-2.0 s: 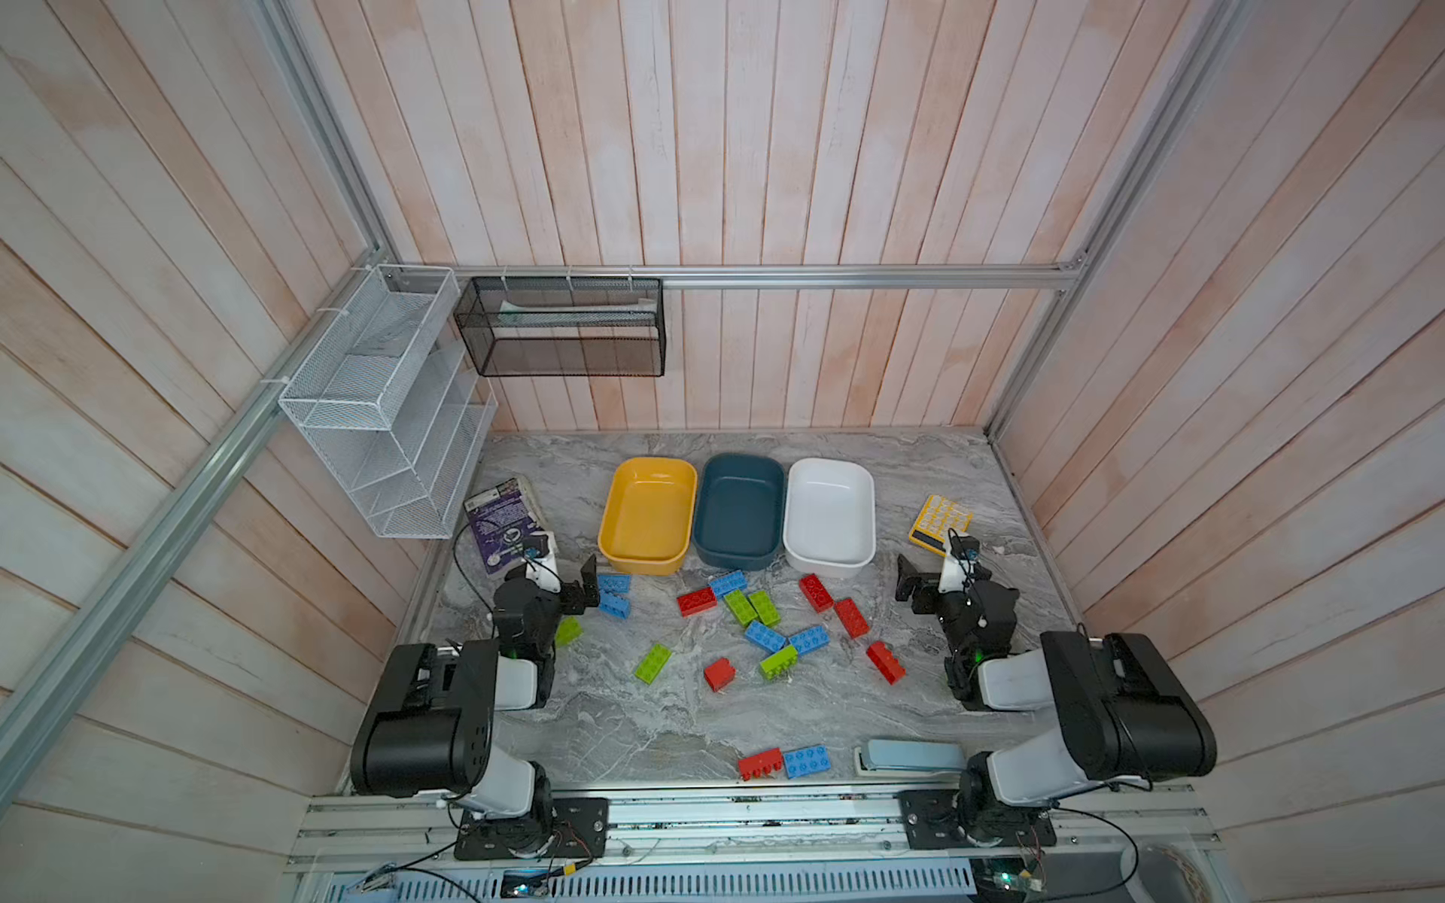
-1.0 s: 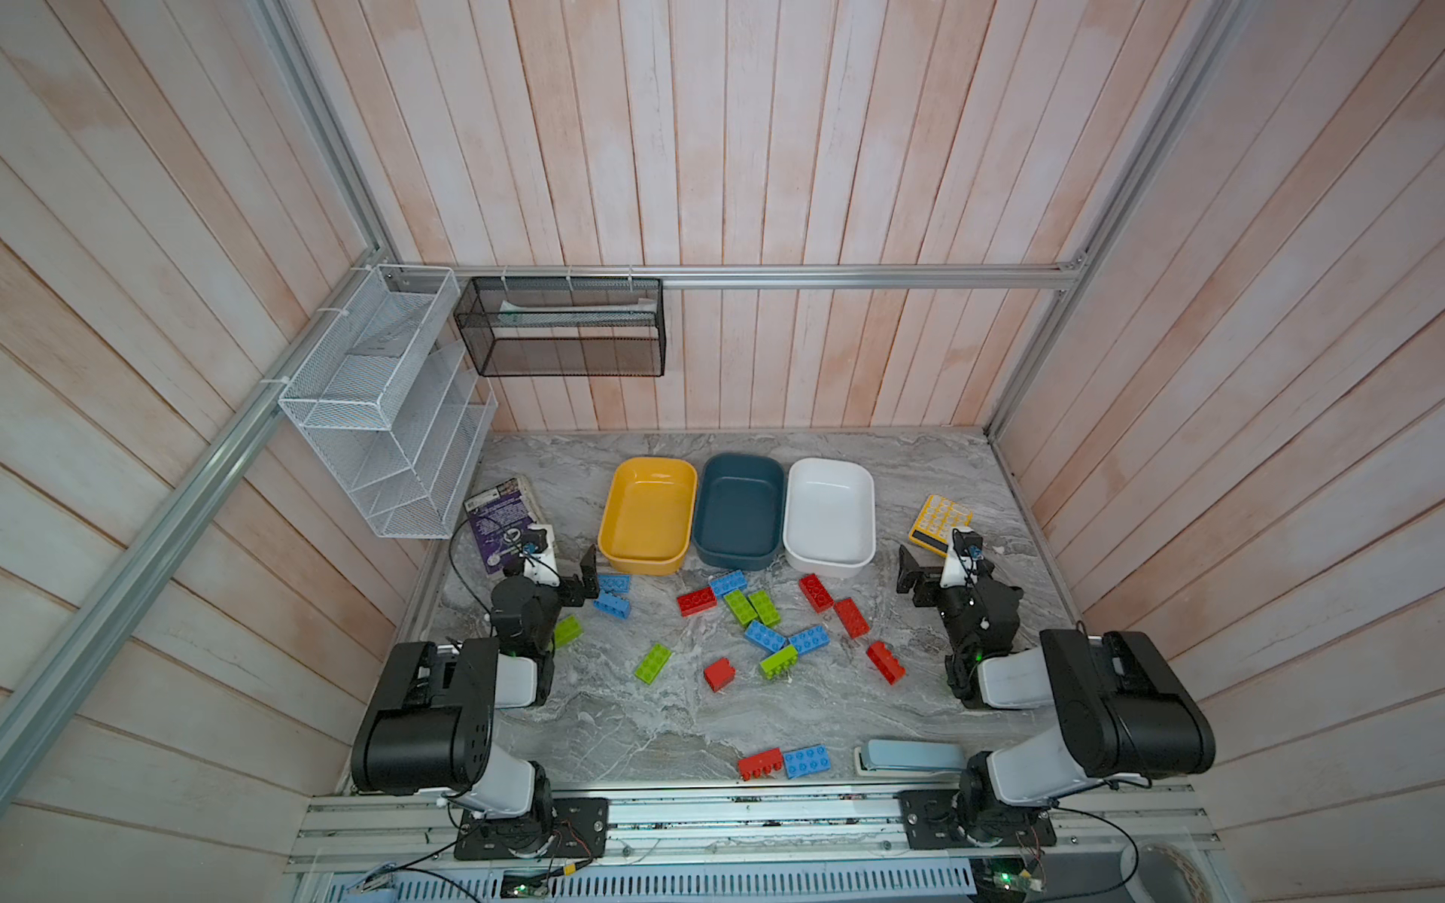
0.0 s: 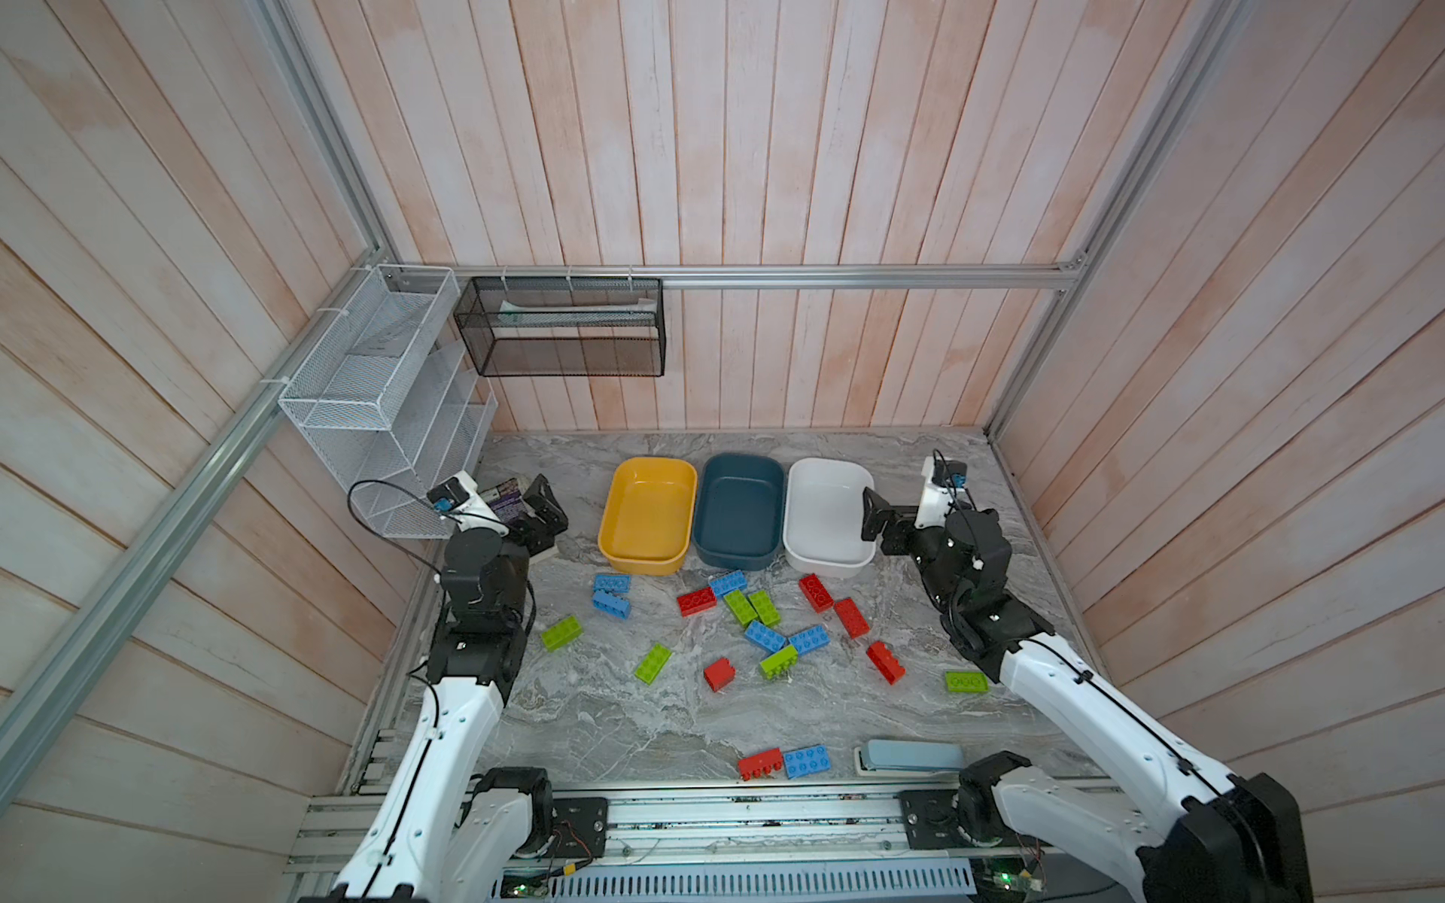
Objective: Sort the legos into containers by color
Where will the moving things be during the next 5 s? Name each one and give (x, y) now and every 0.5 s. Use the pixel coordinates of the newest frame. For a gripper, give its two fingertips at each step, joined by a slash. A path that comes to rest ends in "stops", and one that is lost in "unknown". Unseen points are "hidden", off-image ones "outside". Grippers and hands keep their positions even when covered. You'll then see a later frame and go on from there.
small red lego brick: (718, 673) (718, 673) (718, 673) hidden hidden (738, 605) hidden (833, 517) (829, 535) stops
left gripper: (542, 476)/(564, 519) (551, 502)/(571, 547) (561, 528)/(577, 575) (568, 544)/(582, 591) (573, 544)/(584, 593) (579, 548)/(588, 596) (612, 561)/(615, 604) (645, 577)/(641, 619) (677, 591)/(673, 636) (714, 610)/(709, 650) (727, 604)/(720, 637)
right gripper: (867, 490)/(863, 535) (804, 560)/(810, 603) (742, 631)/(757, 670) (701, 674)/(723, 710) (700, 673)/(724, 707) (720, 629)/(743, 661) (797, 546)/(811, 573) (828, 505)/(834, 532) (825, 496)/(833, 527) (834, 513)/(846, 549) (838, 524)/(851, 562)

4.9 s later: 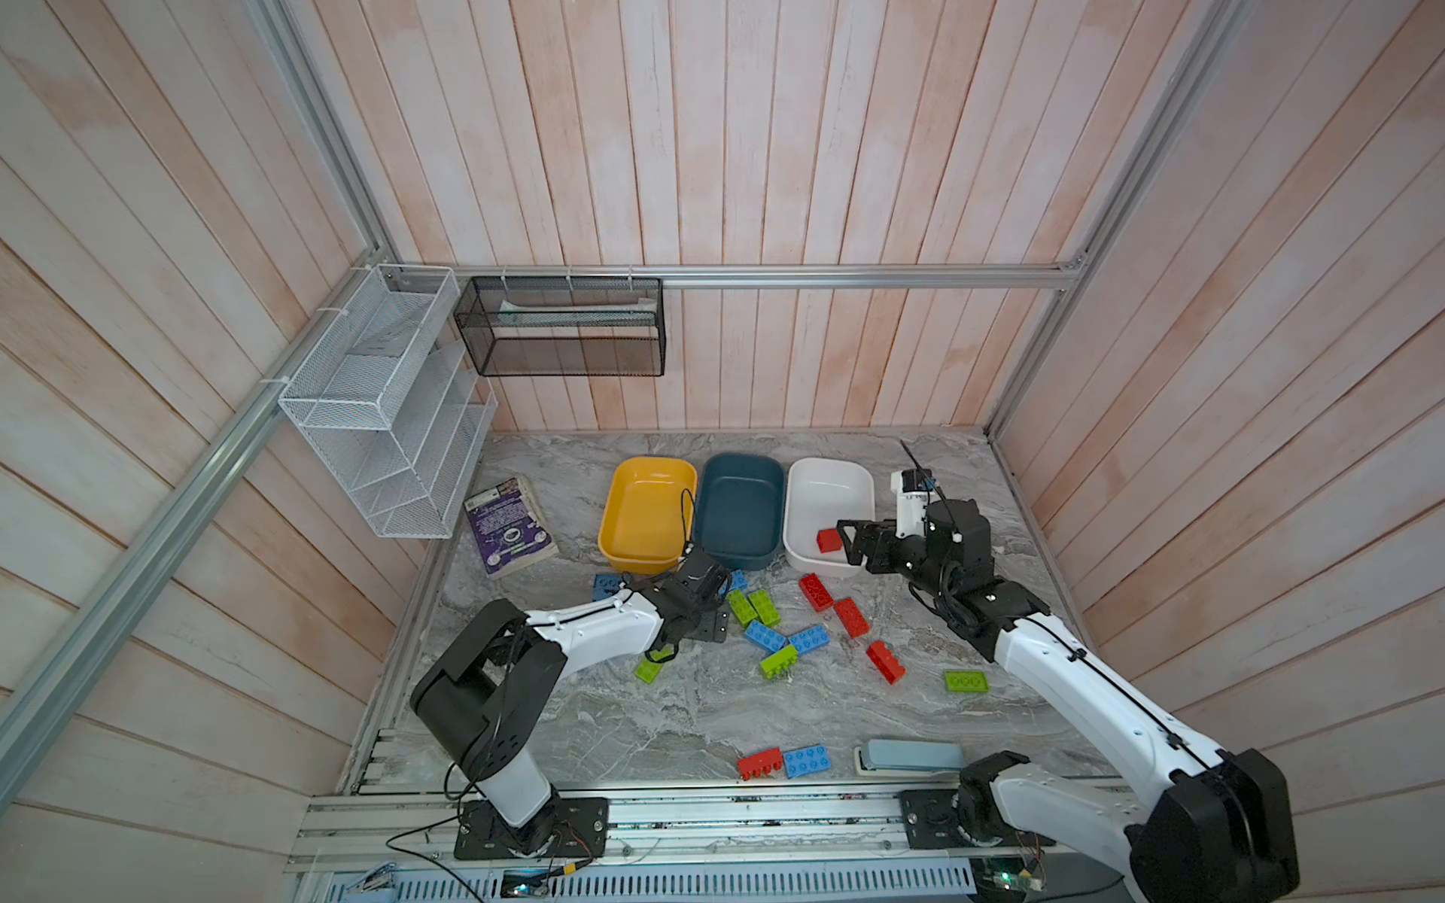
left gripper: (727, 605)/(720, 639) (727, 598)/(720, 628) (727, 600)/(720, 625) (731, 593)/(724, 617) (757, 568)/(750, 593) (809, 532)/(800, 557) (844, 505)/(835, 534) (826, 510)/(816, 548) (770, 555)/(756, 596) (734, 593)/(721, 637) (728, 598)/(716, 642)
right gripper: (838, 524)/(851, 562) (838, 524)/(851, 562) (836, 524)/(850, 564) (836, 527)/(850, 568) (843, 540)/(856, 582) (855, 558)/(869, 602) (860, 573)/(873, 617) (840, 591)/(854, 630) (811, 605)/(824, 635) (799, 596)/(811, 623) (794, 595)/(806, 622)

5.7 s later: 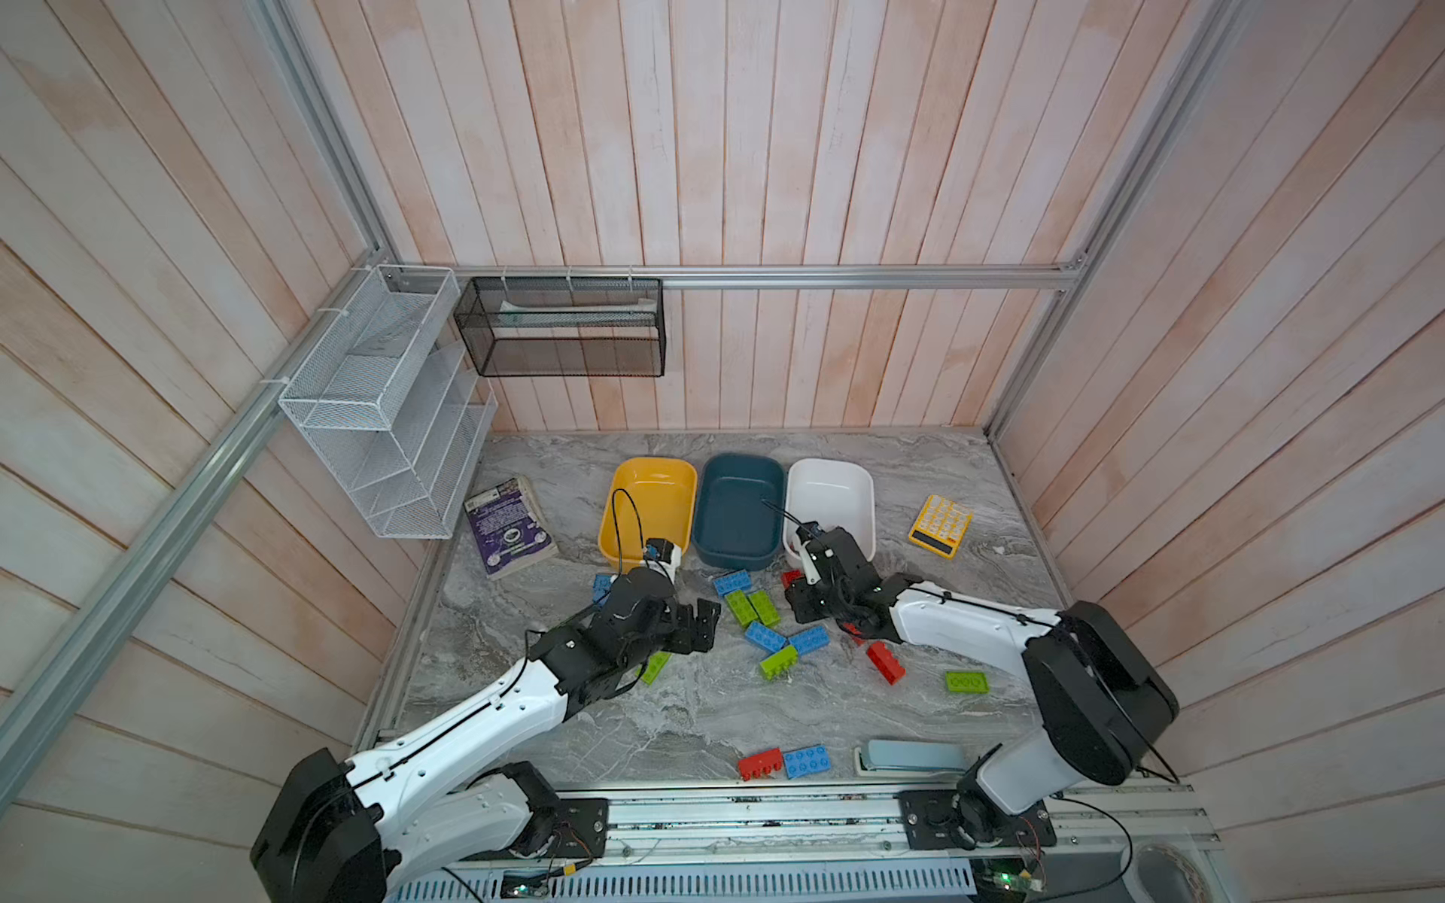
long red lego brick: (797, 585) (807, 570) (817, 556) (826, 542) stops
left gripper: (720, 605)/(709, 650) (723, 613)/(709, 658) (726, 620)/(709, 665) (729, 628)/(709, 673) (747, 681)/(723, 721) (765, 735)/(737, 769) (773, 762)/(744, 791) (772, 763)/(741, 793) (767, 751)/(734, 781) (764, 739)/(734, 768) (771, 692)/(745, 724)
right gripper: (786, 594)/(799, 621) (794, 567)/(807, 594) (802, 540)/(814, 567) (811, 512)/(822, 540) (817, 512)/(831, 542) (824, 511)/(841, 545) (826, 510)/(844, 546) (826, 511)/(844, 547) (826, 513)/(844, 549) stops

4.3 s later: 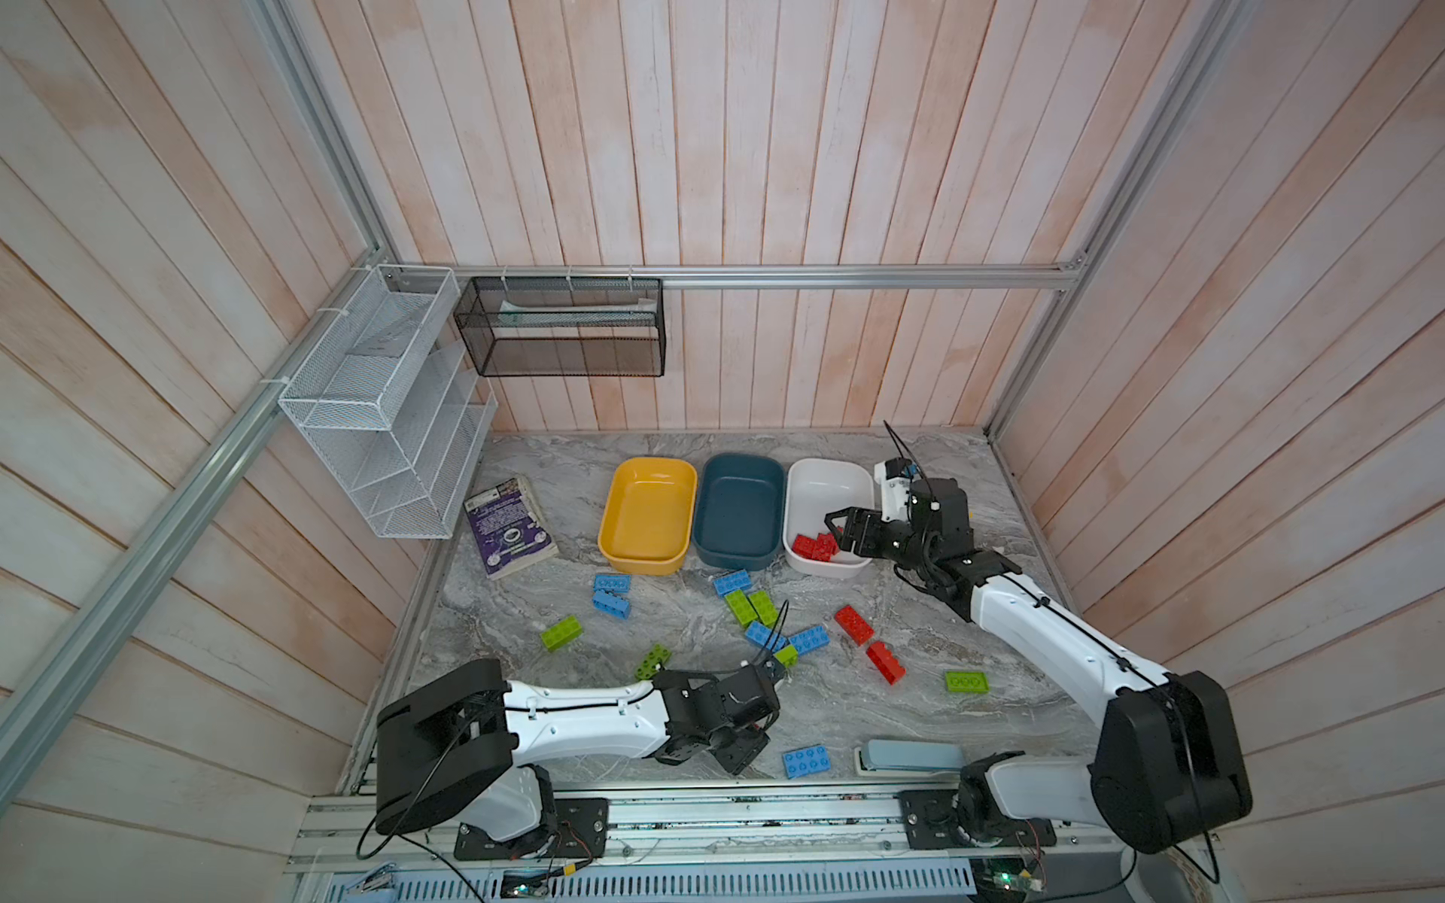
long red lego brick: hidden hidden (731, 731) (731, 731) hidden hidden (774, 560) hidden (815, 512) stops
left gripper: (765, 743)/(734, 772) (763, 734)/(734, 763) (777, 648)/(754, 683) (750, 690)/(729, 726) (758, 731)/(735, 765) (756, 721)/(736, 745) (788, 576)/(774, 605) (815, 519)/(803, 547) (831, 500)/(819, 533) (807, 505)/(791, 546) (747, 601)/(725, 644)
right gripper: (826, 515)/(844, 551) (826, 517)/(844, 553) (833, 530)/(849, 566) (835, 540)/(849, 576) (836, 543)/(852, 579) (839, 547)/(854, 584) (847, 571)/(863, 610) (856, 586)/(871, 626) (856, 601)/(869, 639) (839, 620)/(852, 651) (834, 617)/(843, 644)

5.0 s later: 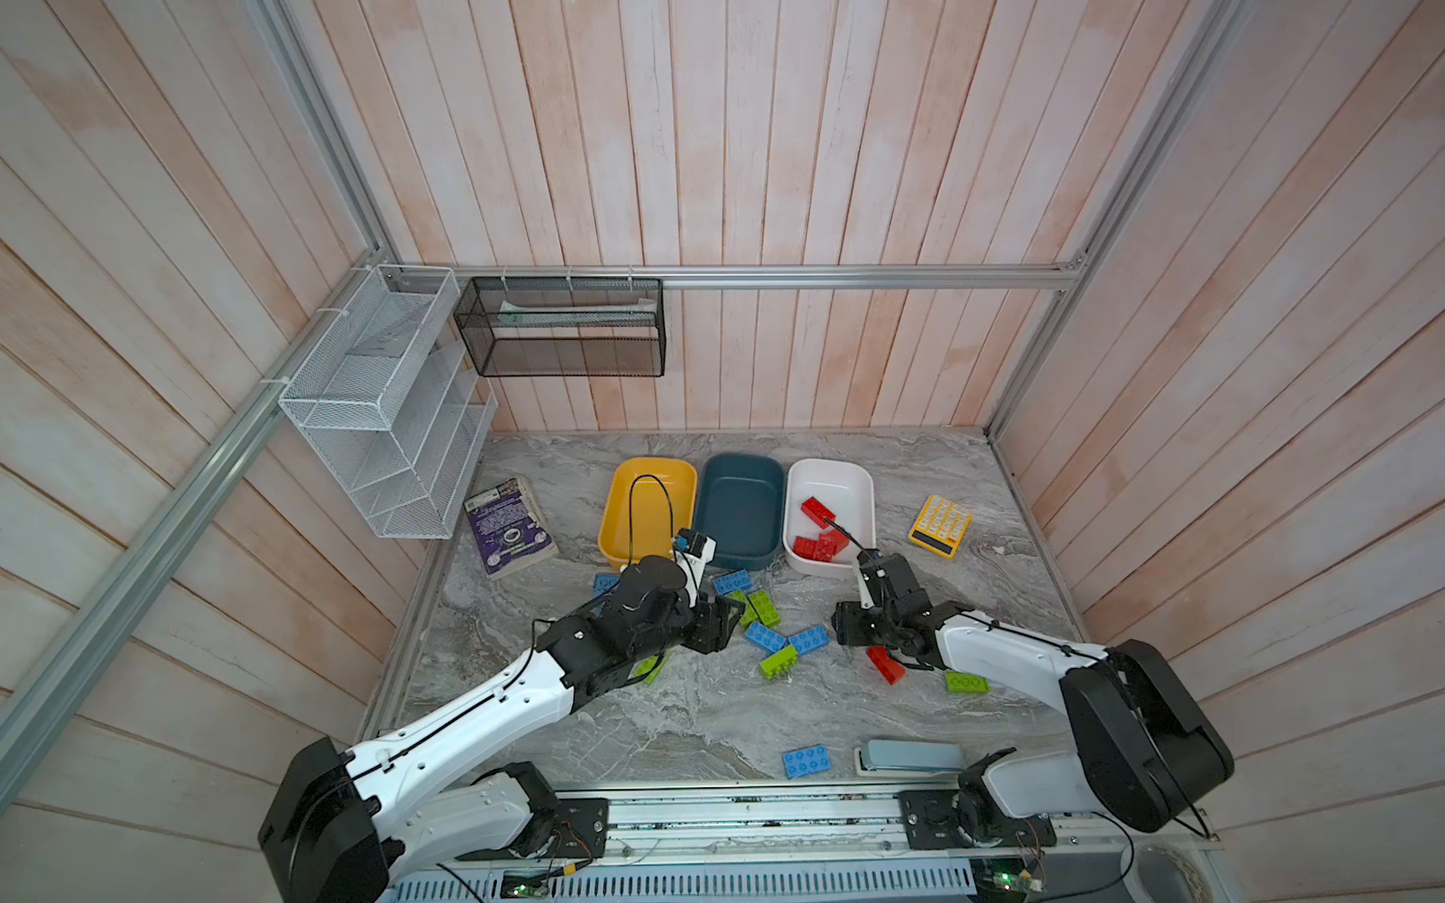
long red lego brick: (885, 661) (885, 661) (885, 661) (885, 661) (885, 661) (885, 661) hidden hidden (831, 517) stops
left gripper: (743, 607)/(720, 650) (728, 621)/(708, 665) (720, 635)/(700, 682) (738, 642)/(716, 686) (852, 647)/(828, 682) (899, 677)/(872, 705) (907, 673)/(880, 700) (880, 639)/(855, 665) (860, 551)/(838, 576) (842, 514)/(823, 543) (803, 523)/(783, 562)
right gripper: (833, 616)/(842, 643) (827, 577)/(836, 604) (819, 510)/(826, 538) (815, 479)/(826, 506) (886, 453)/(895, 486) (906, 453)/(917, 487) (906, 459)/(917, 493) (901, 480)/(915, 518) (886, 514)/(898, 554) (850, 555)/(867, 593) (815, 610)/(831, 644)

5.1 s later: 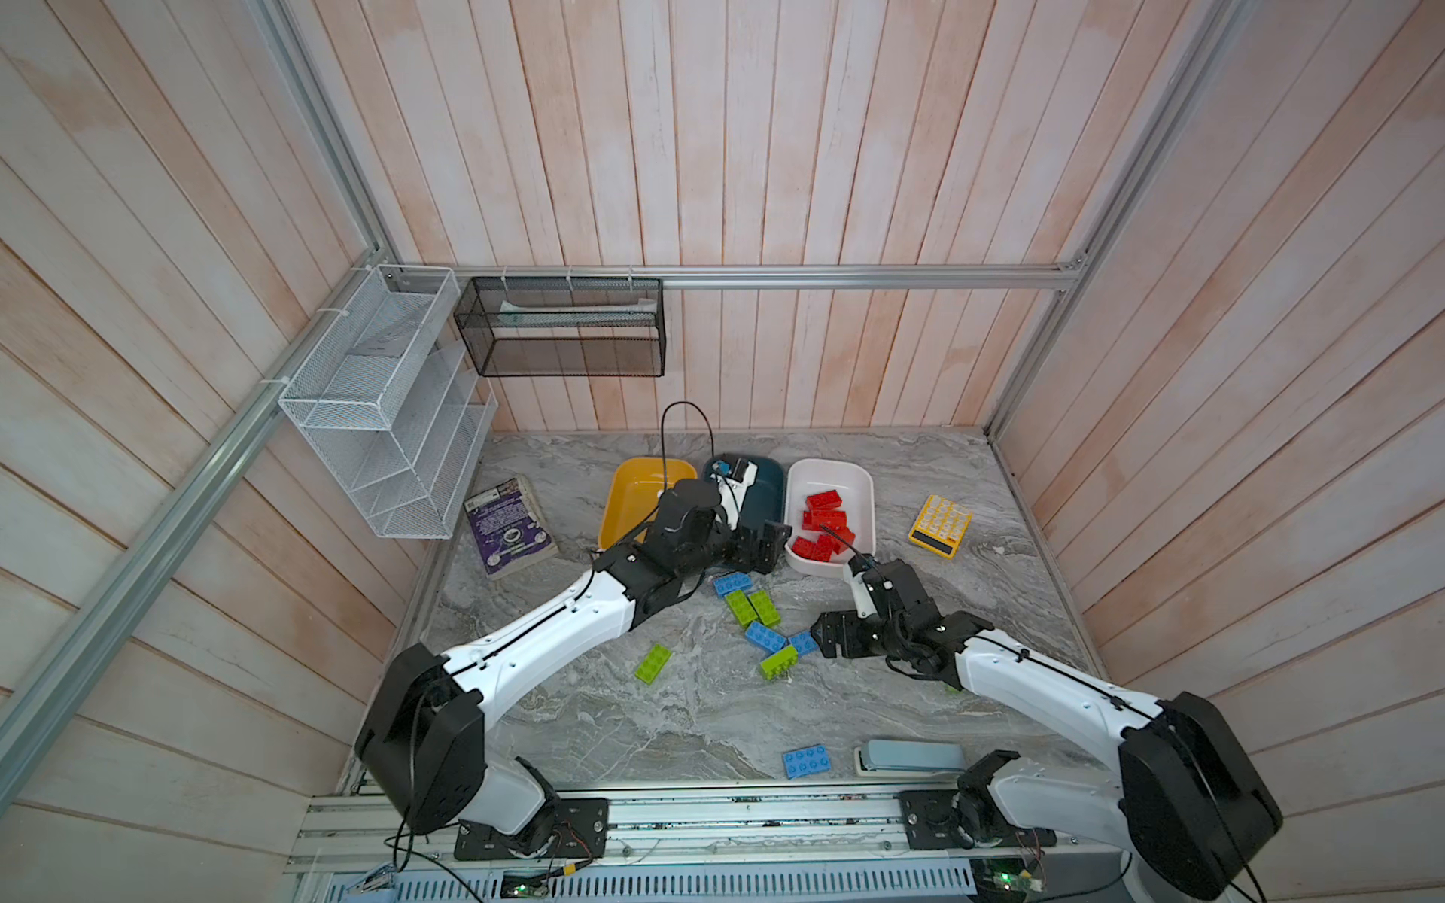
blue lego brick: (808, 639) (812, 637) (817, 634) (822, 634) hidden hidden hidden (738, 526) stops
left gripper: (790, 528)/(770, 571) (756, 577)/(736, 619) (743, 587)/(725, 630) (739, 588)/(724, 632) (734, 598)/(718, 643) (726, 620)/(709, 668) (703, 629)/(693, 675) (661, 588)/(661, 628) (653, 586)/(653, 619) (649, 588)/(649, 613) (639, 591)/(641, 612)
right gripper: (811, 623)/(824, 657) (807, 623)/(818, 657) (811, 616)/(820, 650) (804, 620)/(812, 656) (798, 605)/(807, 639) (763, 535)/(771, 566) (727, 492)/(735, 521) (740, 505)/(751, 538) (764, 553)/(785, 591) (771, 567)/(793, 606) (772, 567)/(795, 607)

